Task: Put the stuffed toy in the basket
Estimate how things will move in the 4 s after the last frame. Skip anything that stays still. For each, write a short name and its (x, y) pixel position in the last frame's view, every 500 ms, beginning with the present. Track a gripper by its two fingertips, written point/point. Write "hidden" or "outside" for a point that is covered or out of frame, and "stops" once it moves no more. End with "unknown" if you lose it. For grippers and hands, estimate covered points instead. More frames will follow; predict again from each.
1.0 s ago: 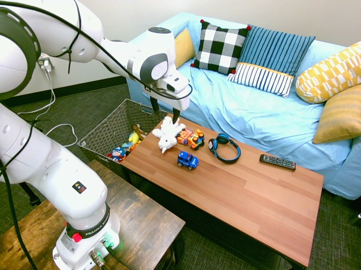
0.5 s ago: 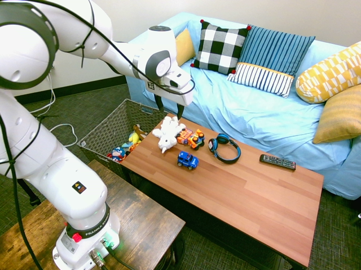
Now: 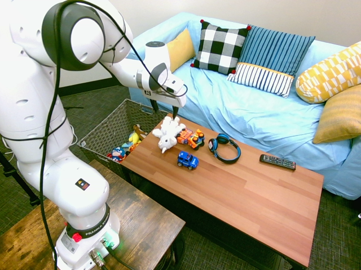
white stuffed animal: (169, 133) (169, 133) (169, 134) (169, 135) (170, 136) (171, 131) (154, 112) (139, 104) (131, 107)
gripper: (175, 118)/(160, 114) (173, 128)/(160, 124) (176, 137)/(163, 133) (178, 141)/(165, 137) (177, 141)/(168, 138) (176, 135)/(173, 134) (159, 112)/(157, 111) (136, 104)/(134, 104) (134, 109)/(132, 108)

